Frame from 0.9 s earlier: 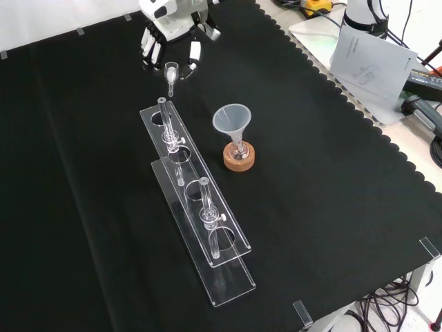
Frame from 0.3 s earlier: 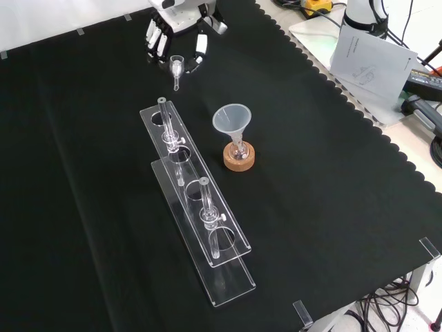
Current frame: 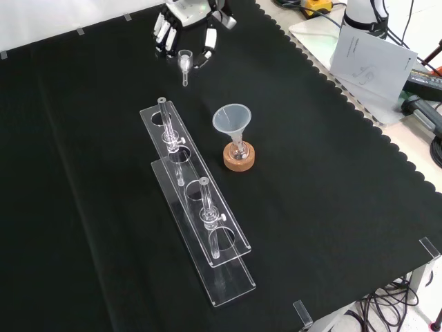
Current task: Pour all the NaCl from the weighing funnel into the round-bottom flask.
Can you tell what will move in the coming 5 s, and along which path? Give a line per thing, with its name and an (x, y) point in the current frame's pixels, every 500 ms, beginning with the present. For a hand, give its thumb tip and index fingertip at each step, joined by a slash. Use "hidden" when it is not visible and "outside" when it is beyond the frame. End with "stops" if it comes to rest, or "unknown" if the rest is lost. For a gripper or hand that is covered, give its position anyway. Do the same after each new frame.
glass weighing funnel: (185, 64) (208, 62) (222, 73) (219, 78) (219, 81) (220, 83) (221, 82) (222, 82) stops
five-fingered robot hand: (196, 66)/(173, 61) (218, 64)/(195, 58) (233, 73)/(210, 68) (230, 77)/(206, 73) (230, 80)/(207, 76) (231, 81)/(208, 78) (232, 80)/(209, 78) (233, 80)/(210, 78) stops

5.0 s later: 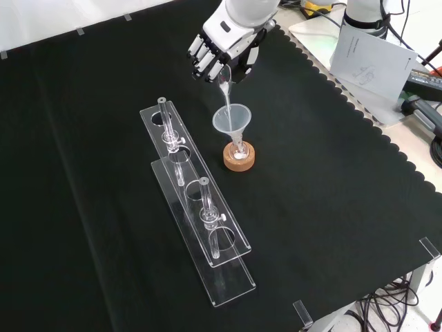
glass weighing funnel: (225, 83) (226, 82) (226, 81) (227, 81) (227, 82) (227, 82) (226, 83) (225, 81) (223, 79) (221, 75) (219, 72)
five-fingered robot hand: (235, 80)/(212, 80) (236, 79)/(213, 79) (237, 78)/(214, 79) (237, 78)/(214, 78) (238, 78)/(215, 79) (238, 79)/(215, 80) (237, 80)/(214, 80) (236, 78)/(213, 77) (234, 76)/(211, 75) (232, 74)/(208, 70) (230, 72)/(207, 67)

